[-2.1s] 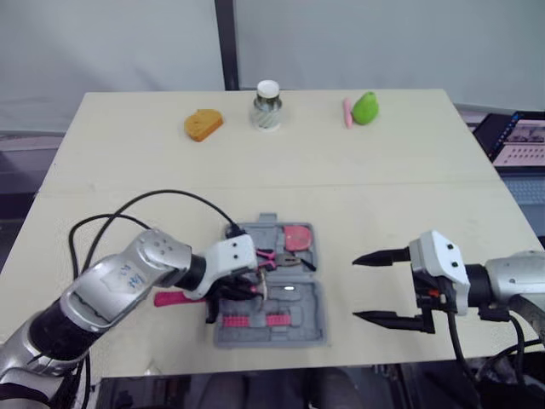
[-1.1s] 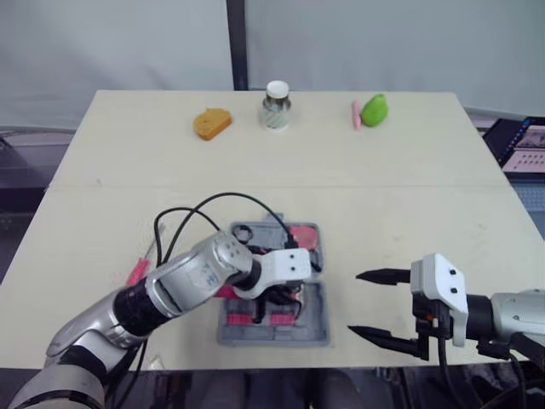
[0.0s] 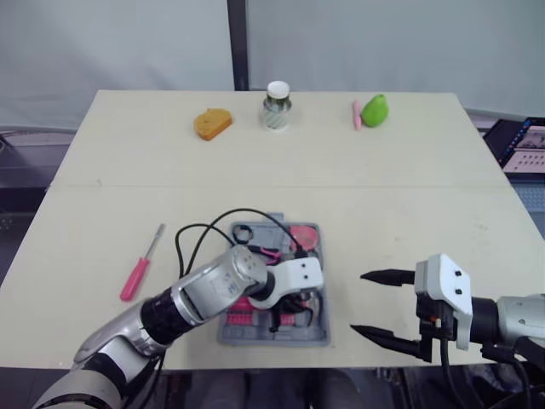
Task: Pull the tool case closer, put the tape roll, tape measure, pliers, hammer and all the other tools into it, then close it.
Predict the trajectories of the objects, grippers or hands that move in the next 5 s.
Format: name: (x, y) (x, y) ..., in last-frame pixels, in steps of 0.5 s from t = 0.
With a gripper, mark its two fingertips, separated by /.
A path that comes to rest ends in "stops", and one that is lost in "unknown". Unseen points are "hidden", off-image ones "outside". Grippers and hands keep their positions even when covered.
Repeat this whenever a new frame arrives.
left gripper: (305, 302)/(303, 309) (307, 301)/(305, 307) (305, 299)/(303, 306) (293, 292)/(292, 297) (282, 285)/(281, 289) (282, 290)/(281, 294) (283, 295)/(282, 299) (279, 301)/(278, 305) (279, 301)/(278, 305) (283, 300)/(282, 304) (284, 300)/(284, 304)
right gripper: (359, 277)/(349, 325) (363, 273)/(352, 321) (363, 271)/(351, 319) (362, 267)/(350, 314) (362, 263)/(349, 310) (361, 259)/(348, 305) (360, 256)/(348, 301) stops

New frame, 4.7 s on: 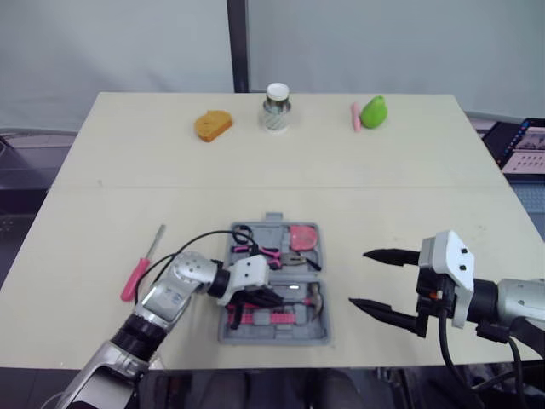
left gripper: (284, 299)/(284, 303) (284, 300)/(284, 304) (212, 285)/(223, 291) (140, 269)/(163, 278) (67, 254)/(102, 265) (87, 258)/(124, 266) (111, 262)/(148, 266) (123, 264)/(159, 267) (124, 266)/(160, 269) (130, 266)/(155, 269) (141, 264)/(148, 267)
right gripper: (362, 255)/(348, 299) (363, 255)/(349, 299) (389, 255)/(372, 290) (415, 255)/(396, 281) (441, 256)/(419, 272) (398, 238)/(382, 264) (346, 222)/(339, 259) (320, 220)/(316, 265) stops

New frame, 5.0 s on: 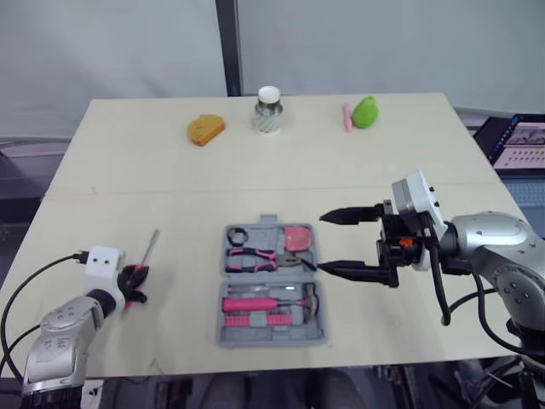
pink-handled screwdriver: (138, 272) (181, 292) (224, 312) (267, 331) stops
left gripper: (141, 264)/(148, 267) (184, 286)/(189, 291) (227, 308)/(230, 314) (270, 330)/(271, 338) (272, 330)/(273, 338) (275, 330)/(275, 338) (278, 325)/(277, 345) (280, 311)/(279, 352) (271, 301)/(273, 331) (272, 324)/(271, 328) (269, 322)/(268, 327)
right gripper: (318, 218)/(317, 266) (337, 237)/(334, 287) (355, 257)/(350, 308) (373, 276)/(367, 330) (374, 276)/(367, 329) (374, 276)/(367, 329) (375, 278)/(366, 330) (373, 277)/(365, 329) (370, 268)/(361, 318) (367, 264)/(359, 314) (370, 263)/(360, 312)

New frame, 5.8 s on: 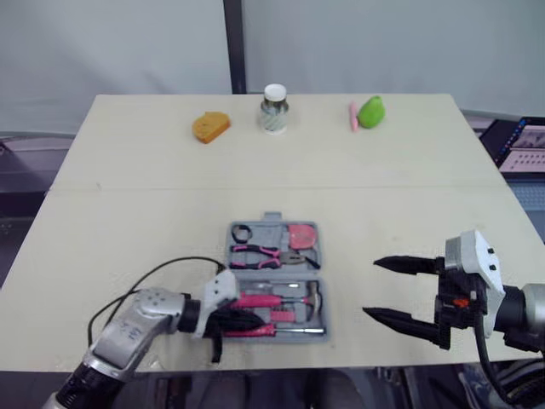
pink-handled hammer: (272, 302) (272, 302) (272, 302) (272, 302) (271, 300) (270, 308) (270, 316) (269, 325) (268, 325) stops
pink-handled screwdriver: (269, 331) (269, 331) (269, 331) (269, 331) (267, 330) (267, 339) (266, 349) (266, 358) stops
grey tool case: (273, 283) (272, 283) (270, 283) (270, 283) (271, 282) (270, 290) (270, 297) (269, 305) (268, 305) (265, 307) (262, 311)
black tape roll: (241, 233) (238, 234) (236, 234) (236, 234) (238, 233) (236, 240) (235, 246) (233, 252) (230, 253) (228, 253) hidden
pink tape measure: (301, 237) (299, 236) (296, 236) (296, 236) (298, 235) (297, 241) (296, 247) (295, 253) (293, 253) (291, 257) (289, 267)
pink and black pliers: (267, 258) (265, 258) (262, 258) (262, 258) (264, 257) (263, 264) (261, 271) (260, 278) (258, 278) (254, 280) (248, 285)
left gripper: (265, 320)/(264, 325) (182, 288)/(197, 298) (99, 256)/(130, 271) (214, 274)/(214, 278) (227, 272)/(227, 275) (225, 280)/(225, 283) (223, 288)/(223, 291) (221, 296)/(221, 299) (226, 331)/(225, 335) (229, 352)/(229, 357) (230, 351)/(229, 356)
right gripper: (373, 262)/(362, 308) (403, 255)/(386, 287) (433, 248)/(410, 265) (341, 273)/(341, 276) (312, 272)/(312, 274) (313, 278)/(313, 281) (315, 285)/(315, 288) (317, 291)/(317, 295) (303, 267)/(303, 271) (295, 253)/(295, 260) (294, 254)/(293, 268)

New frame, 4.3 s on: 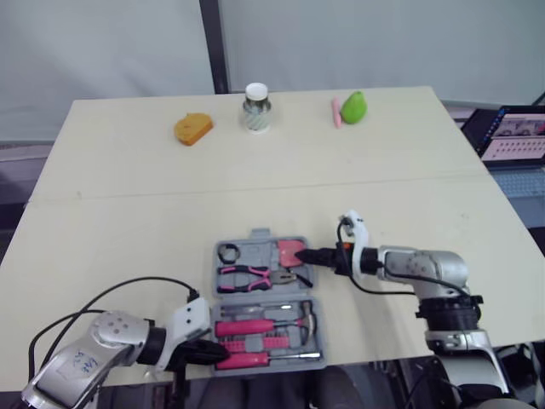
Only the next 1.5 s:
grey tool case: (267, 305) (263, 309) (259, 314) (257, 316)
pink tape measure: (291, 253) (290, 263) (288, 273) (287, 279)
pink and black pliers: (256, 279) (250, 283) (245, 287) (241, 290)
right gripper: (295, 253)/(295, 256) (294, 254)/(294, 265) (294, 254)/(292, 273) (294, 255)/(291, 278)

